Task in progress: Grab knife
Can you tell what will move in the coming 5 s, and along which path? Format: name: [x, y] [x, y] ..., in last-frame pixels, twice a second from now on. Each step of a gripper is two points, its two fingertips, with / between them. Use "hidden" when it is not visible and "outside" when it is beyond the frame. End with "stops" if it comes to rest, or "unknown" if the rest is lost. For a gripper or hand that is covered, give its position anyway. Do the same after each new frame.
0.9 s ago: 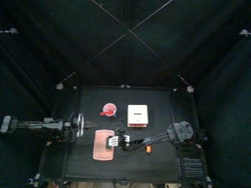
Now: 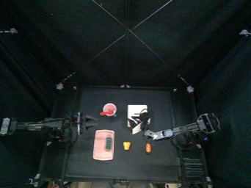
robot's left gripper: [96, 118]/[96, 126] [100, 117]/[101, 126] [98, 108]/[100, 115] [93, 107]/[97, 110] [96, 103]/[98, 112] [99, 109]/[99, 118] [100, 112]/[100, 121] [101, 112]/[101, 121] [102, 112]/[101, 120] stops
robot's right gripper: [128, 120]/[133, 117] [142, 114]/[143, 113] [149, 115]/[149, 114] stops

